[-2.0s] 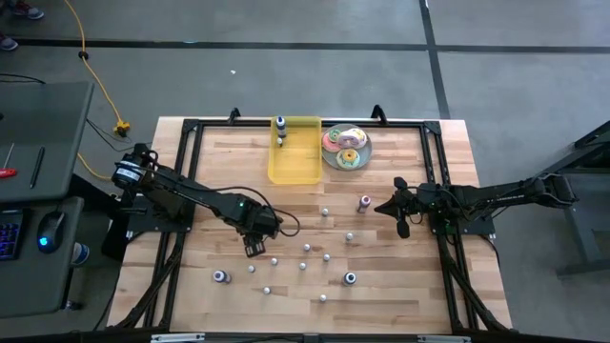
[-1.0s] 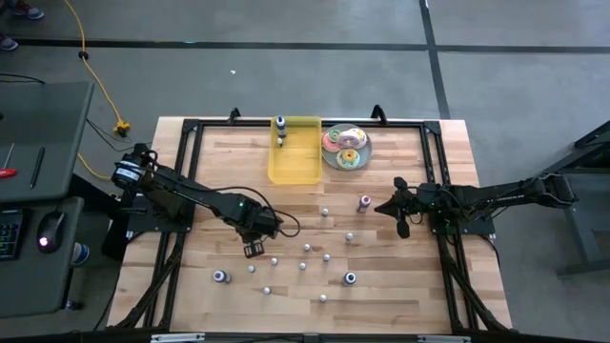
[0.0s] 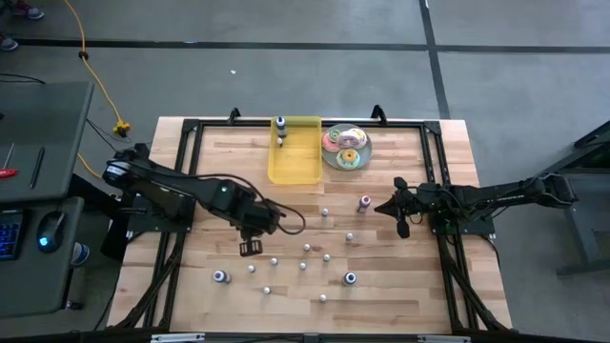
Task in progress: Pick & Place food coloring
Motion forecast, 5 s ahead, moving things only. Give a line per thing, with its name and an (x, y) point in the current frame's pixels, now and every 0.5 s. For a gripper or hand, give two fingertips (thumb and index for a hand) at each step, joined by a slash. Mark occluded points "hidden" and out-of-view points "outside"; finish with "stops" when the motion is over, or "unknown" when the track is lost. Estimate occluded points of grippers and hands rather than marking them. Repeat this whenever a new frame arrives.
left gripper: (255, 233)/(257, 228) (268, 196)/(267, 190) (288, 156)/(285, 151) (297, 140)/(293, 137) (294, 137)/(288, 135) (292, 138)/(286, 137) (291, 139)/(285, 139) (291, 141)/(284, 140) (292, 142)/(283, 141) (294, 134)/(284, 132) (305, 135)/(299, 129)
human hand: outside outside outside outside (306, 328)/(302, 329) (301, 319)/(297, 320) (297, 313)/(294, 313) (294, 310)/(293, 306) (293, 309)/(292, 305) (296, 316)/(297, 311) outside

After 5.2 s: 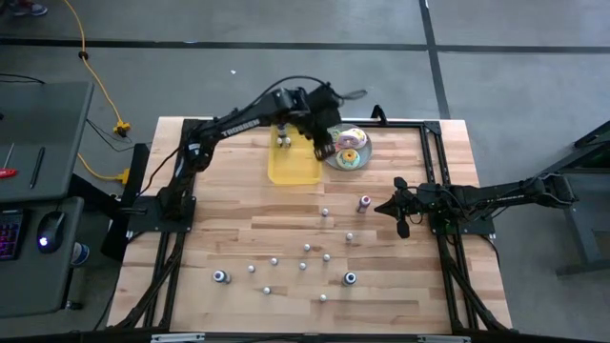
left gripper: (313, 140)/(308, 131) (325, 159)/(322, 150) (337, 178)/(336, 168) (350, 193)/(351, 182) (357, 202)/(359, 189) (357, 206)/(360, 192) (359, 207)/(362, 193) stops

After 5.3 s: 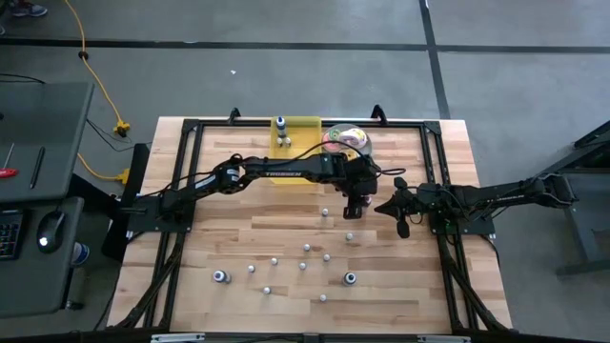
pink food coloring bottle: (365, 202) hidden hidden hidden hidden hidden hidden hidden hidden hidden (297, 128)
left gripper: (362, 206)/(364, 196) (349, 187)/(348, 178) (335, 168)/(332, 159) (321, 149)/(316, 140) (312, 132)/(305, 126) (304, 118)/(295, 114) (302, 122)/(293, 119) (301, 125)/(292, 123) (302, 128)/(293, 126) (304, 129)/(291, 126) (302, 121)/(289, 116)
human hand: outside outside outside outside outside (301, 332)/(306, 326) (302, 330)/(305, 325) (302, 328)/(305, 324) (300, 328)/(304, 323) (299, 329)/(303, 323) (291, 338)/(295, 331)

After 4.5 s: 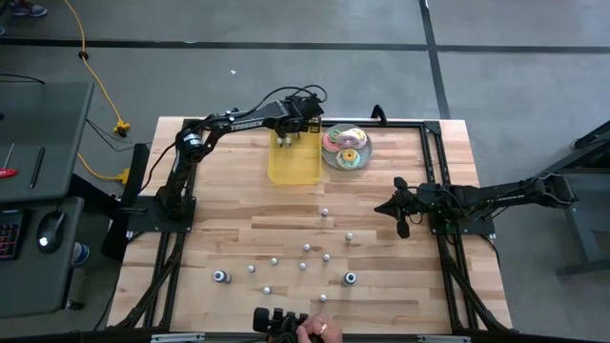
left gripper: (304, 129)/(291, 126) (302, 121)/(289, 116) (296, 122)/(286, 114) (285, 159)/(281, 147) (265, 198)/(266, 185) (244, 217)/(248, 204) (242, 234)/(244, 221) (240, 251)/(241, 238) (246, 262)/(244, 249) (248, 268)/(250, 254) (248, 272)/(250, 258)
human hand: (299, 329)/(303, 323) (291, 338)/(295, 331) outside outside outside outside outside outside outside outside outside

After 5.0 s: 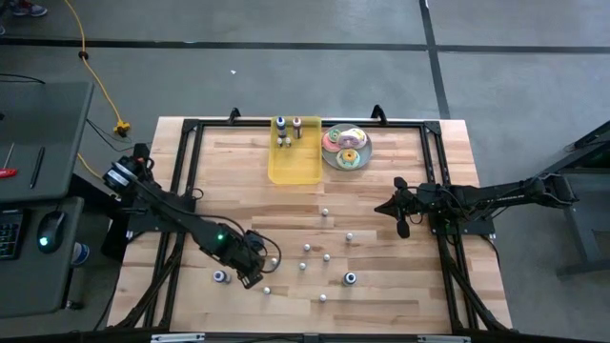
left gripper: (248, 272)/(250, 258) (250, 273)/(252, 261) (251, 274)/(252, 263) (252, 272)/(253, 265) (257, 258)/(258, 252) (265, 235)/(266, 229) (274, 212)/(274, 207) (274, 190)/(274, 185) (275, 168)/(274, 163) (276, 151)/(274, 145) (279, 153)/(276, 148)

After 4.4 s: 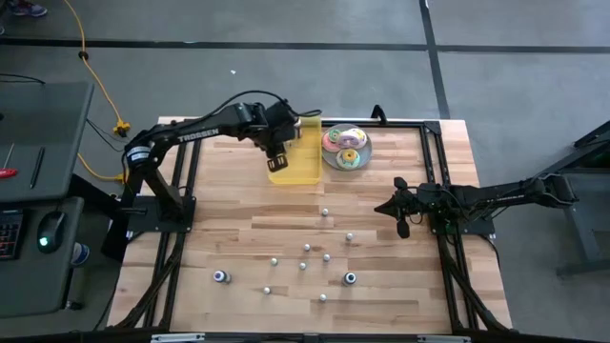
left gripper: (275, 151)/(274, 145) (278, 152)/(275, 147) (281, 154)/(277, 150) (282, 157)/(279, 153) (283, 160)/(279, 155) (283, 153)/(279, 147) (283, 146)/(279, 139) (276, 155)/(272, 147) (256, 196)/(253, 187) (235, 230)/(234, 223) (221, 240)/(218, 240)

